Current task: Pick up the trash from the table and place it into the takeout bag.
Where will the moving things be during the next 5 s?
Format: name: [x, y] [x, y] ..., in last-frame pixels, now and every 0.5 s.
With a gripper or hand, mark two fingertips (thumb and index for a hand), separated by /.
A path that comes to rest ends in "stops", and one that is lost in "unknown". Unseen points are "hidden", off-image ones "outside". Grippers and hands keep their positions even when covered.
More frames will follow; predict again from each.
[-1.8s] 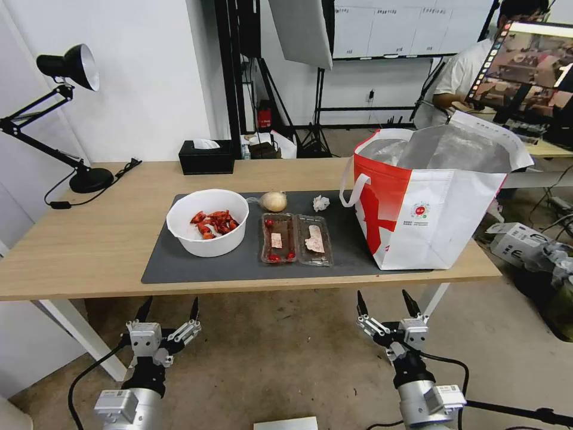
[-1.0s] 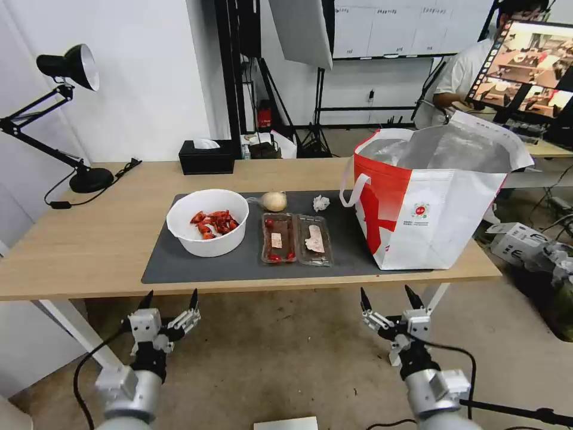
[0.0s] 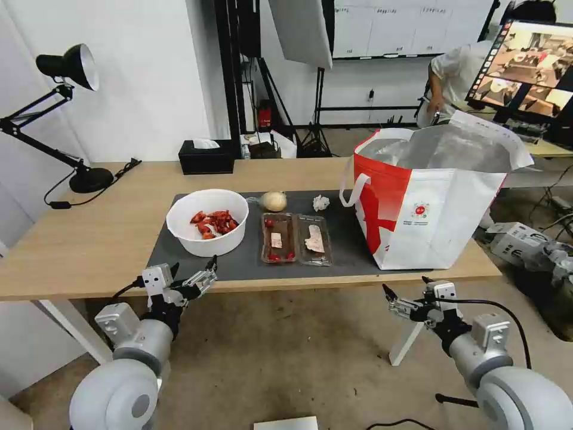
person's hand: [436, 110]/[430, 114] [440, 110]/[434, 114] [443, 110]/[438, 115] [447, 110]/[442, 116] [447, 110]/[442, 116] [447, 110]/[442, 116] [448, 110]/[444, 117] [450, 111]/[446, 118] stops
robot's left gripper: [176, 265]/[215, 256] [176, 261]/[215, 253] [174, 262]/[214, 254] [174, 264]/[213, 256] [172, 265]/[212, 257] [170, 265]/[212, 261] [170, 266]/[211, 262] [172, 267]/[213, 262] [171, 269]/[212, 264] [168, 273]/[210, 268] [165, 276]/[206, 271]
robot's right gripper: [425, 279]/[385, 286] [399, 269]/[365, 265] [386, 268]/[356, 261] [359, 270]/[330, 262] [386, 263]/[348, 267] [402, 260]/[363, 269] [394, 265]/[356, 273] [392, 266]/[354, 273] [389, 266]/[351, 272] [339, 257]/[314, 247] [313, 266]/[294, 241]

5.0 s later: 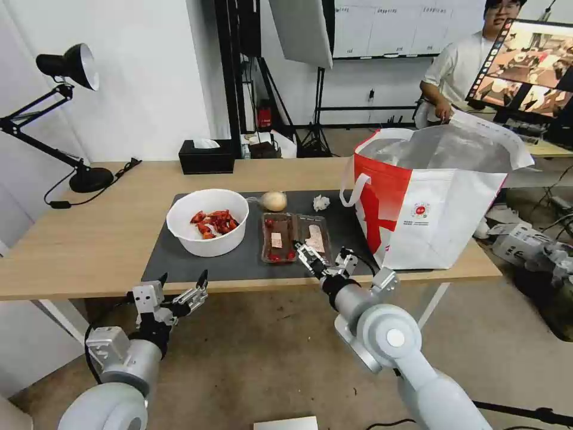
clear plastic clamshell box: [296, 239] [296, 239] [296, 239] [296, 238] [294, 235] [292, 231] [289, 231] [283, 233] stops
person's hand: [452, 113]/[448, 120] [452, 113]/[447, 120] [451, 114]/[447, 121] [451, 114]/[447, 121] [451, 114]/[447, 121] [451, 114]/[447, 121] [451, 114]/[447, 121] [451, 113]/[446, 120] [451, 113]/[446, 121] [438, 121]/[433, 128] outside
robot's right gripper: [313, 266]/[294, 241] [313, 271]/[296, 243] [311, 270]/[295, 241] [308, 268]/[293, 239] [310, 262]/[295, 233] [318, 243]/[299, 220] [297, 235]/[272, 220] [287, 248]/[265, 228] [300, 223]/[271, 214] [294, 187]/[272, 198] [274, 200]/[270, 203]

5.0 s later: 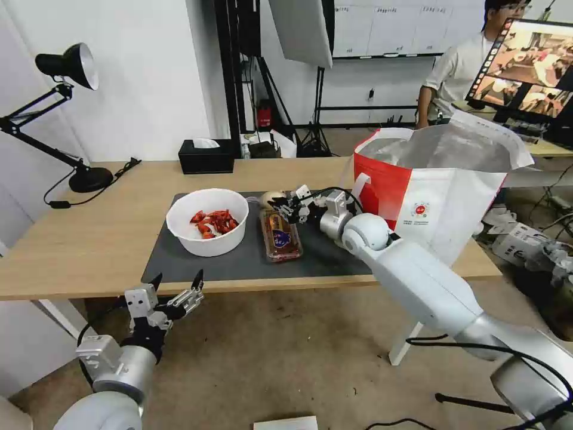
robot's left gripper: [160, 276]/[202, 271] [166, 274]/[207, 270] [186, 271]/[223, 266] [201, 272]/[233, 266] [209, 272]/[237, 263] [218, 266]/[244, 255] [229, 259]/[253, 247] [242, 256]/[266, 244] [251, 256]/[275, 242] [253, 256]/[276, 242] [256, 256]/[280, 243]
robot's right gripper: [274, 200]/[270, 203] [277, 210]/[277, 210] [280, 215]/[280, 215] [281, 218]/[281, 218] [277, 221]/[277, 221] [271, 217]/[271, 217] [269, 220]/[269, 220] [269, 218]/[269, 218] [270, 218]/[270, 218] [271, 222]/[271, 222] [273, 225]/[273, 225]

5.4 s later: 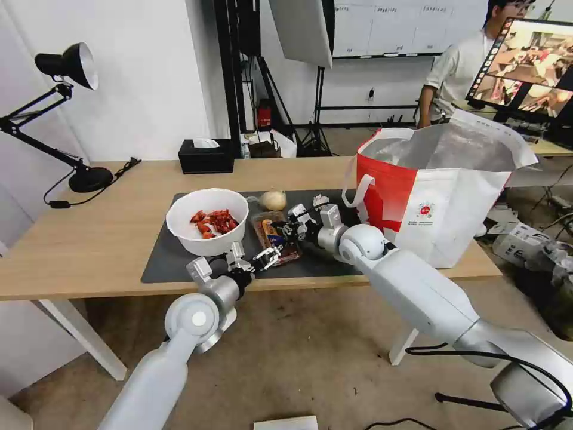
clear plastic clamshell box: [275, 238] [275, 238] [278, 237] [281, 230] [276, 210] [271, 166] [321, 99] [399, 85] [424, 103] [422, 142] hidden
robot's left gripper: [261, 255]/[285, 242] [266, 250]/[279, 242] [272, 245]/[272, 245] [275, 243]/[275, 243] [271, 230]/[271, 230] [254, 181]/[254, 181] [302, 107]/[302, 107] [392, 100]/[392, 100] [407, 121]/[407, 121] [406, 122]/[414, 125] [374, 110]/[407, 120]
robot's right gripper: [274, 225]/[274, 225] [276, 224]/[275, 224] [276, 224]/[276, 224] [279, 200]/[279, 200] [309, 186]/[292, 194] [362, 237]/[329, 255] [384, 283]/[347, 300] [394, 298]/[357, 313] [403, 295]/[365, 309] [406, 295]/[368, 308] [405, 291]/[366, 305]

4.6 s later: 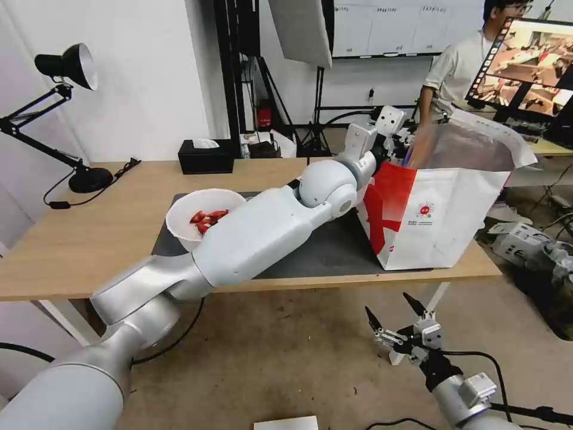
robot's left gripper: [405, 120]/[418, 126] [355, 115]/[392, 125] [253, 155]/[294, 167] [190, 218]/[232, 227] [158, 286]/[202, 288] [167, 299]/[210, 301] [169, 299]/[211, 301] [178, 295]/[220, 298] stops
robot's right gripper: [406, 295]/[368, 308] [406, 290]/[367, 304] [406, 282]/[367, 295] [411, 278]/[371, 289] [412, 279]/[371, 289] [410, 284]/[370, 294] [406, 284]/[366, 294] [384, 271]/[346, 283] [333, 227]/[299, 241] [313, 210]/[279, 218] [316, 194]/[282, 196]

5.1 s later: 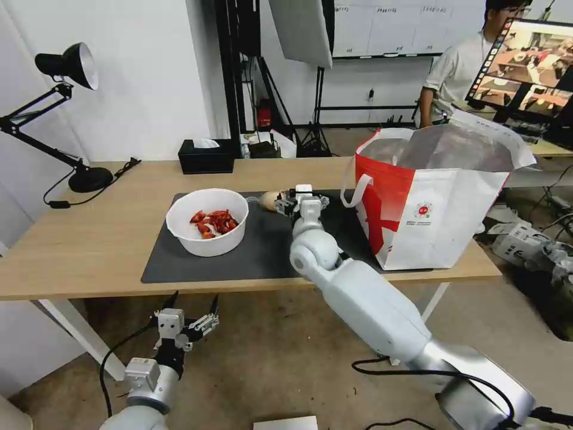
crumpled white tissue: [321, 203] [321, 203] hidden hidden hidden hidden hidden hidden [324, 185] [325, 189] [372, 116]
robot's right gripper: [315, 193]/[281, 195] [318, 190]/[285, 189] [324, 194]/[293, 191] [329, 194]/[299, 193] [334, 200]/[304, 198] [333, 206]/[307, 203] [326, 205]/[317, 204] [322, 205]/[321, 205] [328, 187]/[327, 187] [319, 192]/[319, 192] [349, 136]/[349, 136]

